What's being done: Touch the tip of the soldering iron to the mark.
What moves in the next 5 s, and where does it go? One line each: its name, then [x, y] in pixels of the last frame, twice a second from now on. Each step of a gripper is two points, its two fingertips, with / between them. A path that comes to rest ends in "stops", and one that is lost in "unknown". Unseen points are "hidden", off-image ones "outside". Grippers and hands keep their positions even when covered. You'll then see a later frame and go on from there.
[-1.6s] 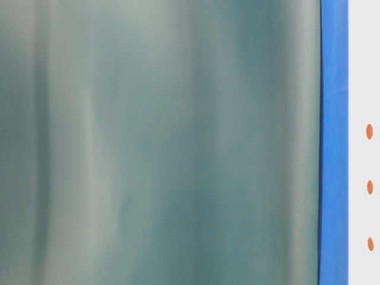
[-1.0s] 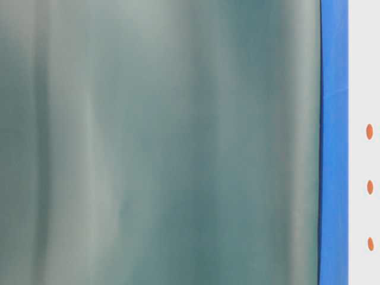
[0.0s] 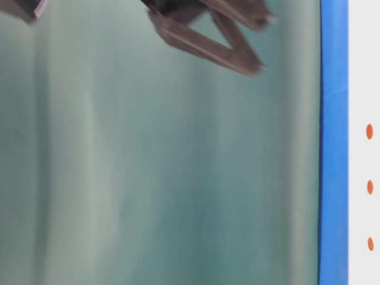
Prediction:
red soldering iron: hidden hidden hidden hidden hidden [378, 129] [329, 149] [273, 142] [259, 134] [256, 136] [270, 113]
black robot gripper: [271, 21]/[260, 70] outside outside outside outside outside [355, 117]/[334, 117] [287, 121]/[277, 121] [271, 118]/[262, 119] [267, 120]/[259, 122] [277, 93]/[269, 97]

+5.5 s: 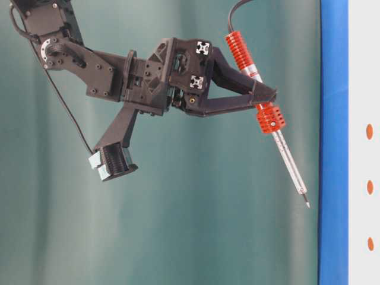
red soldering iron: [270, 115] [287, 127] [303, 135] [319, 144] [335, 152] [335, 152] [325, 153] [273, 151] [234, 147] [239, 119] [243, 96]
black robot gripper: [275, 95]/[268, 99] [293, 106]/[285, 110] [310, 114]/[302, 118] [327, 122]/[319, 125] [344, 131]/[335, 133] [344, 131]/[335, 133] [334, 133]/[325, 135] [282, 133]/[274, 134] [243, 128]/[235, 131] [247, 99]/[240, 103] [251, 75]/[243, 79]

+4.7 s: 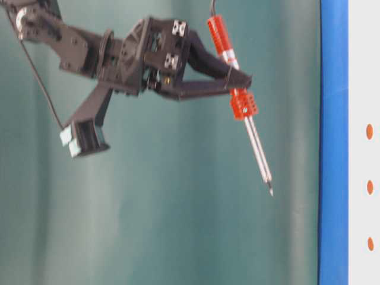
red soldering iron: [243, 102] [243, 93] [247, 91] [295, 100] [327, 102] [336, 100] [338, 97] [338, 95] [308, 95] [271, 96] [237, 95]
black robot gripper: [251, 81]/[243, 85] [251, 71]/[243, 76] [255, 70]/[247, 75] [302, 79]/[294, 84] [335, 81]/[326, 86] [345, 77]/[336, 82] [348, 75]/[338, 80] [348, 73]/[338, 78] [317, 74]/[308, 78] [281, 75]/[272, 80] [247, 75]/[239, 79]

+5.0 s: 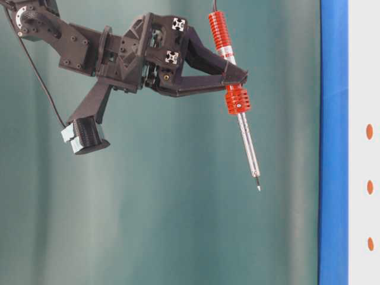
red soldering iron: [237, 97] [241, 68] [244, 42] [259, 38] [314, 43] [341, 42] [340, 42] [339, 42] [339, 42] [337, 42] [312, 44]
black robot gripper: [246, 77]/[239, 81] [250, 46]/[242, 51] [253, 20]/[245, 26] [267, 14]/[259, 21] [321, 19]/[313, 26] [350, 17]/[341, 24] [350, 17]/[341, 24] [349, 17]/[339, 24] [349, 17]/[339, 24] [347, 17]/[337, 24] [321, 20]/[312, 27]

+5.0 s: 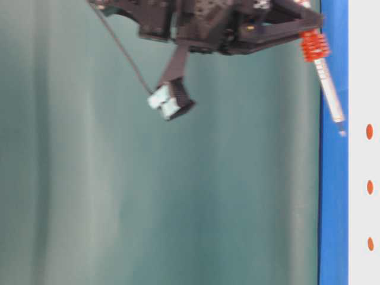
red soldering iron: [314, 44] [276, 47] [237, 51] [225, 46] [246, 25] [265, 24] [278, 106] [299, 176] hidden hidden hidden
black robot gripper: [323, 20]/[314, 27] [285, 24]/[276, 31] [246, 29]/[238, 35] [236, 20]/[227, 27] outside outside [310, 115]/[289, 116] [328, 141]/[305, 141] outside outside outside

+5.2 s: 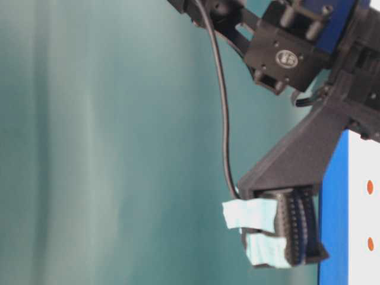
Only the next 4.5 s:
black robot gripper: outside outside [370, 109]/[321, 115] [330, 102]/[289, 110] [278, 111]/[254, 115] [242, 117]/[232, 117] [194, 71]/[189, 74] [148, 15]/[145, 21] outside outside

